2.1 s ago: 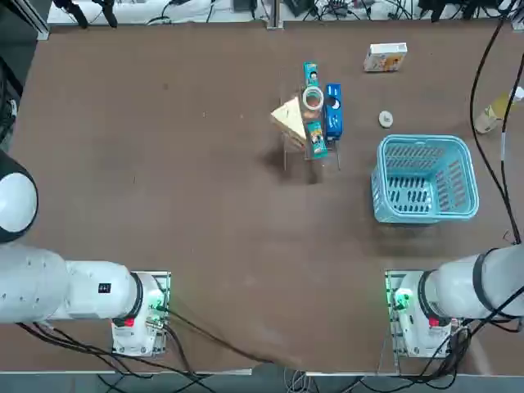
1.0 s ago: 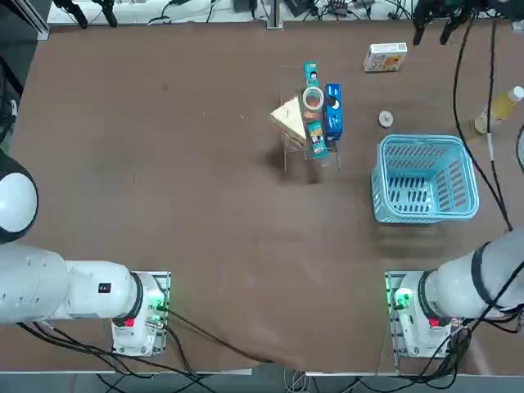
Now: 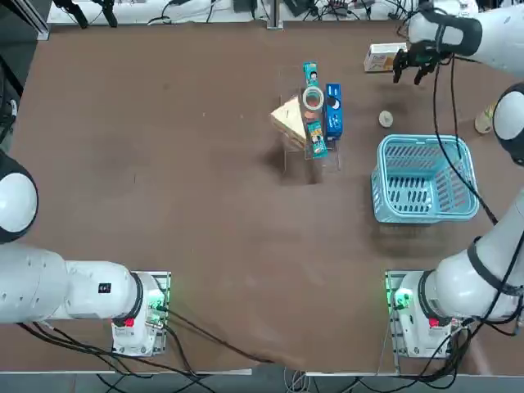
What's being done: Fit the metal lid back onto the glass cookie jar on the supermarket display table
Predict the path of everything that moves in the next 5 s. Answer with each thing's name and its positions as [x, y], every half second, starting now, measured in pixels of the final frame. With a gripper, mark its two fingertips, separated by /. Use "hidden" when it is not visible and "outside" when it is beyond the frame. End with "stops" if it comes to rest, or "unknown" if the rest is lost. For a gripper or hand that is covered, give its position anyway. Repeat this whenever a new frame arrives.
round metal lid: [386, 119] [386, 119] [386, 119] [386, 119] [386, 119] [386, 119] [386, 119] [386, 118] [386, 117] [390, 97] [387, 69]
right gripper: [395, 83]/[416, 84] [388, 102]/[408, 103] [383, 109]/[403, 111] [381, 111]/[400, 113] [381, 115]/[397, 115] [381, 117]/[394, 117] [380, 119]/[393, 119] [381, 119]/[392, 119] [382, 117]/[391, 117] [385, 98]/[395, 98] [382, 68]/[392, 69]

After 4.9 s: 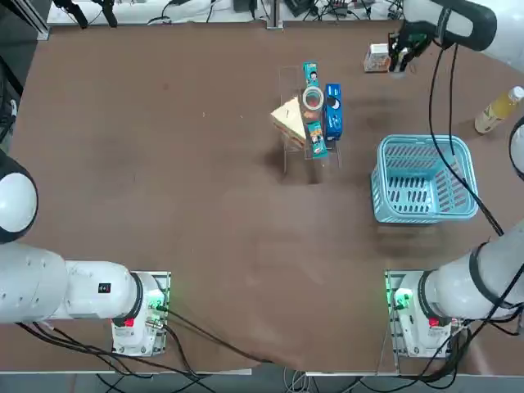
round metal lid: [397, 70] [359, 64] [323, 78] [312, 91] [309, 97] stops
right gripper: [391, 70]/[402, 70] [354, 62]/[363, 66] [318, 75]/[327, 79] [308, 88]/[317, 92] [305, 93]/[314, 98] [307, 97]/[317, 101] stops

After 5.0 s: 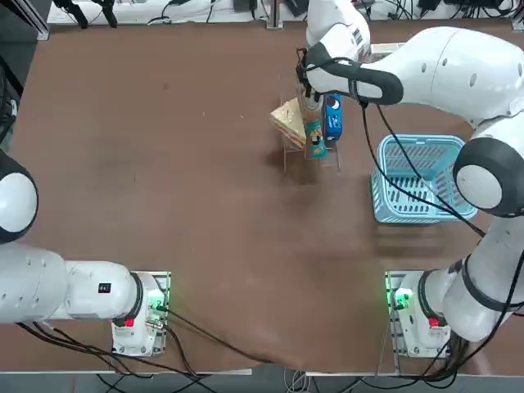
right gripper: [308, 97]/[317, 102] [308, 98]/[317, 102] [309, 99]/[317, 103] [307, 97]/[320, 102] [307, 87]/[325, 95] [323, 62]/[344, 71] [373, 42]/[399, 47] [424, 37]/[456, 36] [440, 31]/[474, 27] [435, 23]/[468, 20] [437, 20]/[468, 18]

